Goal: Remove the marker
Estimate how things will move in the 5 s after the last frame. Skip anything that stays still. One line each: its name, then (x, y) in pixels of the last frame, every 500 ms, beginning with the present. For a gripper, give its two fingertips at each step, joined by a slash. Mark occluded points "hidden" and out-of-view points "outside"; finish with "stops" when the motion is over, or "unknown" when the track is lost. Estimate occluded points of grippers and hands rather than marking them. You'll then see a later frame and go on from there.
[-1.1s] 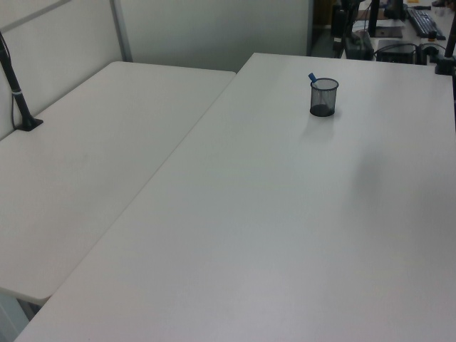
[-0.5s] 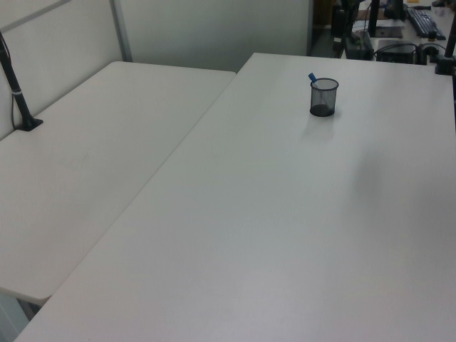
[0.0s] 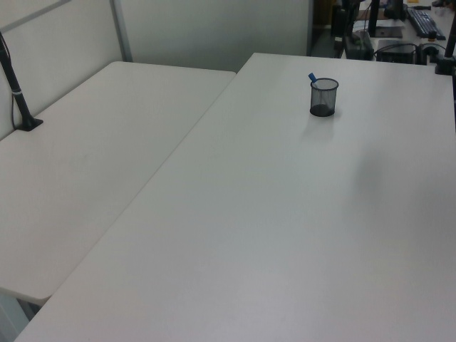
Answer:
blue and white marker: (321, 93) (321, 93) (321, 93) (321, 93) (320, 87) (321, 74) (339, 52) (331, 95) (316, 129) (306, 142) (305, 145)
gripper: (347, 35)/(339, 48) (358, 25)/(355, 39) (338, 43)/(331, 59) (322, 64)/(312, 79) (309, 77)/(307, 80) (309, 55)/(307, 57) (331, 27)/(329, 29) (312, 83)/(311, 85) (296, 116)/(294, 119) (286, 130)/(284, 133) (287, 122)/(278, 133)

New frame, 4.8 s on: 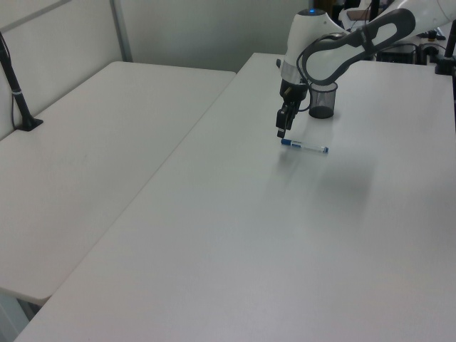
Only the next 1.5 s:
gripper: (287, 130)/(281, 137) (290, 105)/(280, 117) (335, 43)/(323, 53) (371, 26)/(359, 35)

